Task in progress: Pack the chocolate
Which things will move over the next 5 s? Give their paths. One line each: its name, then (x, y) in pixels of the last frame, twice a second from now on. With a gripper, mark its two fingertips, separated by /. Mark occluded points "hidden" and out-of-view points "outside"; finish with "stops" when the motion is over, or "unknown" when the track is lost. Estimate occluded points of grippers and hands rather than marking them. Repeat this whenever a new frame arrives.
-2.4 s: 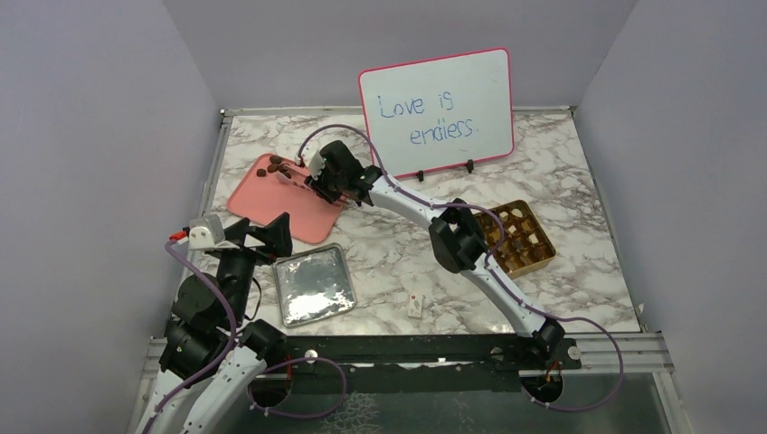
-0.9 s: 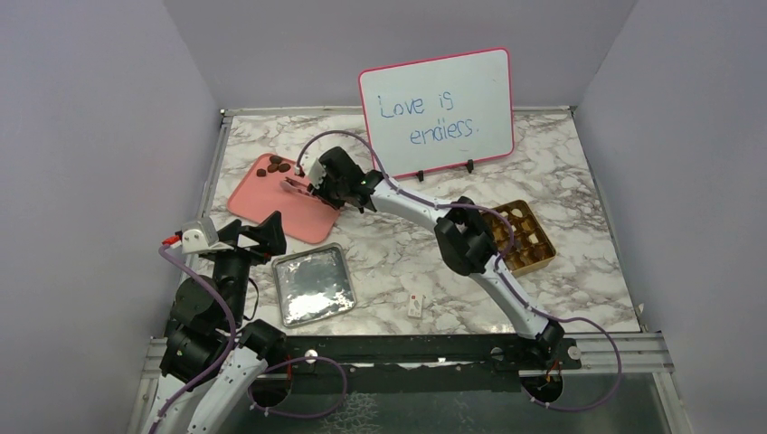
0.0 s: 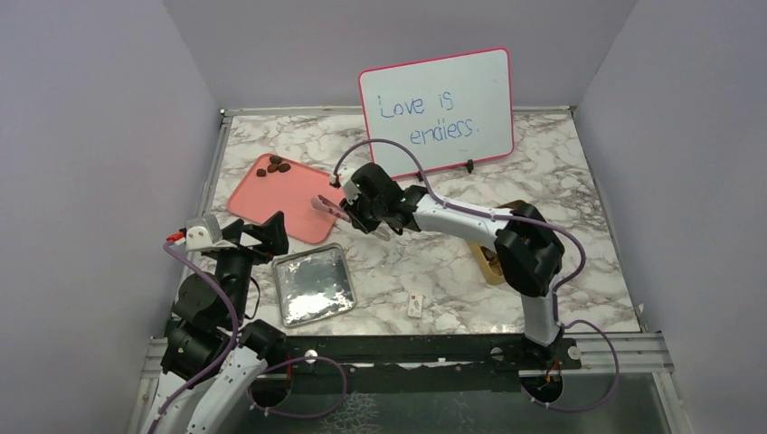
pink tongs: (350, 218) (382, 224) (416, 236) (417, 245) (396, 244) (389, 242) (389, 243) (394, 243) (405, 243) (416, 243) (447, 249)
dark oval chocolate: (320, 203) (351, 206) (371, 218) (370, 225) (368, 223) (368, 222) (368, 222) (368, 222) hidden hidden hidden
robot's right gripper: (354, 225)/(357, 221) (383, 230)/(387, 228) (427, 240)/(433, 240) (416, 254)/(424, 249) (395, 247)/(403, 241) (387, 249)/(395, 243) (391, 249)/(400, 243) (387, 255)/(395, 249) (387, 253)/(392, 250) (410, 246)/(416, 246) (449, 255)/(454, 258)

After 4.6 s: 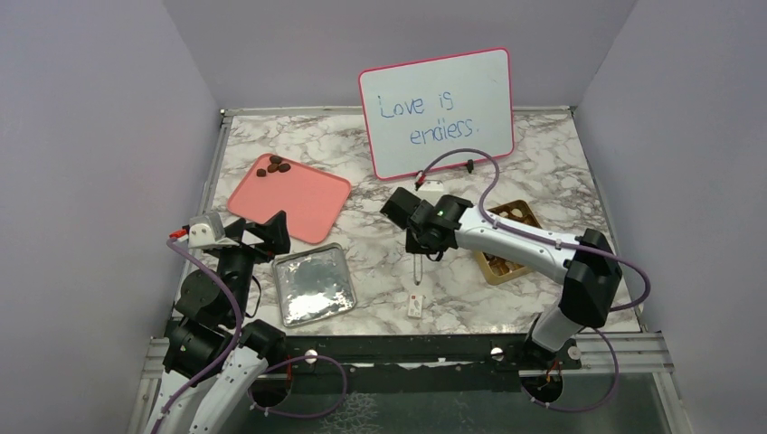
pink tongs: (417, 243) (449, 251) (472, 261) (495, 264) (503, 264) (500, 260) (483, 241) (431, 236) (404, 234) (394, 235) (396, 238)
robot's left gripper: (245, 218)/(282, 211) (245, 218)/(282, 211) (245, 218)/(282, 211) (245, 218)/(282, 211) (245, 218)/(283, 211) (246, 217)/(283, 211) (252, 216)/(289, 210) (276, 215)/(312, 209) (325, 207)/(355, 201) (314, 210)/(346, 203) (297, 209)/(331, 204)
robot's right gripper: (415, 246)/(420, 247) (451, 257)/(456, 260) (468, 263)/(472, 267) (497, 266)/(500, 271) (497, 269)/(504, 277) (496, 268)/(503, 275) (478, 245)/(487, 249) (428, 245)/(437, 241) (403, 246)/(408, 238) (395, 240)/(400, 233) (395, 246)/(402, 239)

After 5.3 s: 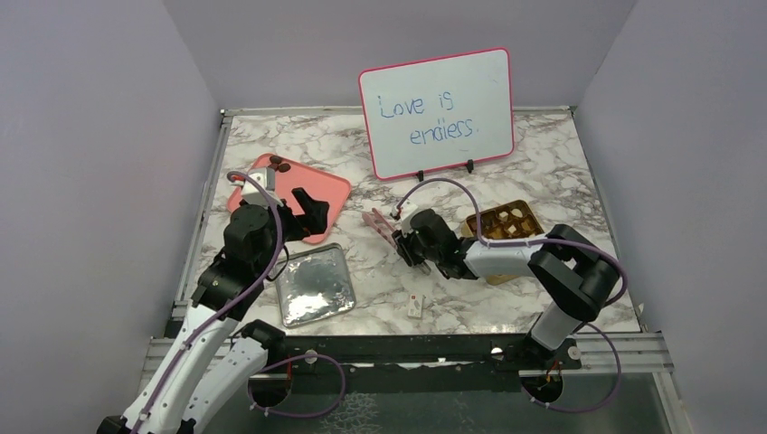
pink tongs: (398, 241) (398, 241) (391, 231) (382, 220) (376, 216) (371, 221) (367, 226) (348, 214) (325, 198) (310, 189) (313, 179)
robot's left gripper: (292, 208)/(326, 202) (307, 211)/(339, 204) (326, 215)/(354, 207) (329, 207)/(353, 196) (316, 210)/(342, 198) (309, 192)/(337, 182) (303, 210)/(332, 199) (278, 195)/(310, 183) (262, 205)/(295, 194) (258, 218)/(293, 208) (256, 218)/(291, 208)
robot's right gripper: (398, 250)/(405, 243) (399, 248)/(408, 242) (403, 248)/(408, 245) (388, 233)/(392, 229) (382, 227)/(387, 222) (373, 231)/(377, 226) (371, 230)/(375, 225) (356, 225)/(362, 219) (329, 205)/(335, 198) (305, 189)/(312, 181) (314, 185)/(322, 177)

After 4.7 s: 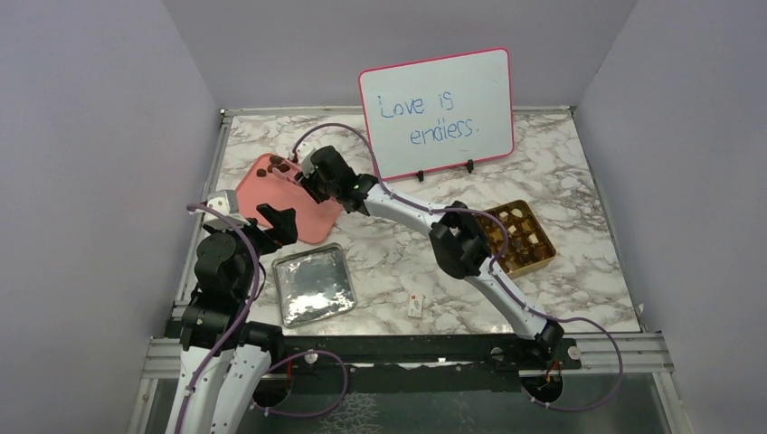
pink tongs: (306, 187) (312, 180) (311, 183) (308, 184) (306, 185) (305, 186) (304, 188) (310, 192) (318, 197) (323, 195) (327, 193)
robot's left gripper: (256, 218)/(292, 208) (255, 218)/(291, 208) (258, 218)/(293, 209) (258, 218)/(293, 209) (256, 218)/(292, 209) (256, 219)/(291, 210) (254, 220)/(290, 210) (253, 220)/(288, 210) (251, 222)/(287, 211) (260, 213)/(293, 200) (248, 212)/(265, 188)
robot's right gripper: (308, 189)/(315, 181) (311, 185)/(318, 176) (311, 189)/(317, 180) (311, 192)/(316, 184) (308, 194)/(313, 187) (309, 194)/(313, 186) (307, 195)/(310, 190) (312, 199)/(314, 195) (321, 204)/(325, 199) (327, 202)/(333, 196) (334, 199)/(340, 192)

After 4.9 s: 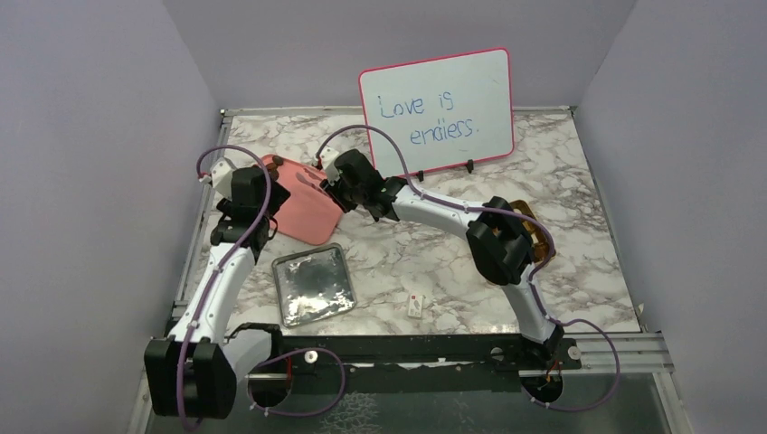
pink tray: (290, 199) (290, 199) (291, 199) (297, 195) (301, 193) (308, 196) (311, 197) stops
small square chocolate: hidden (264, 174) (264, 174) (270, 169) (275, 168) (283, 171) stops
dark chocolate piece: (278, 161) (278, 161) (278, 159) (286, 156) (290, 155) (299, 158) (300, 159) (301, 159) hidden hidden hidden
brown round chocolate: (270, 167) (270, 167) (271, 167) (278, 163) (282, 162) (291, 165) stops
brown oval chocolate: (274, 175) (274, 175) (274, 175) (281, 170) (285, 169) (294, 173) stops
robot's left gripper: (258, 208)/(278, 187) (237, 226)/(248, 204) (249, 217)/(254, 207) (260, 211)/(261, 207) (268, 212)/(268, 210) (278, 215)/(279, 213) (267, 203)/(272, 194) (258, 212)/(276, 188) (262, 224)/(284, 202) stops
robot's right gripper: (334, 200)/(339, 193) (333, 198)/(340, 190) (328, 192)/(334, 184) (328, 193)/(335, 185) (330, 192)/(336, 184) (325, 190)/(332, 182) (324, 197)/(330, 190) (317, 197)/(323, 189) (314, 195)/(320, 187) (315, 195)/(320, 186) (319, 200)/(322, 193)

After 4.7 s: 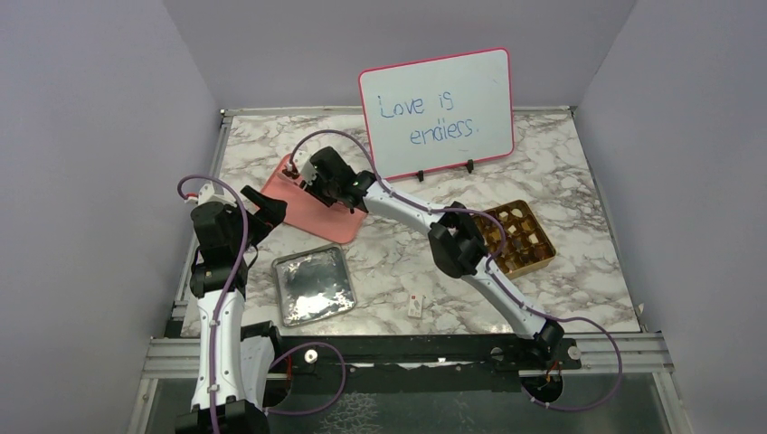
pink tongs: (319, 189) (319, 194) (319, 199) (319, 204) (319, 209) (320, 208) (322, 207) (323, 202) (316, 187) stops
robot's left gripper: (261, 221)/(284, 201) (262, 224)/(285, 203) (259, 226)/(283, 205) (264, 225)/(284, 204) (270, 214)/(286, 195) (274, 208)/(286, 191) (281, 208)/(292, 193) (283, 210)/(295, 194) (269, 197)/(291, 177) (275, 215)/(300, 201) (276, 219)/(301, 204)
robot's right gripper: (317, 197)/(322, 189) (317, 207)/(320, 200) (323, 214)/(328, 205) (323, 215)/(328, 205) (323, 217)/(329, 203) (327, 214)/(330, 205) (330, 211)/(334, 203) (330, 212)/(334, 204) (316, 188)/(321, 181) stops

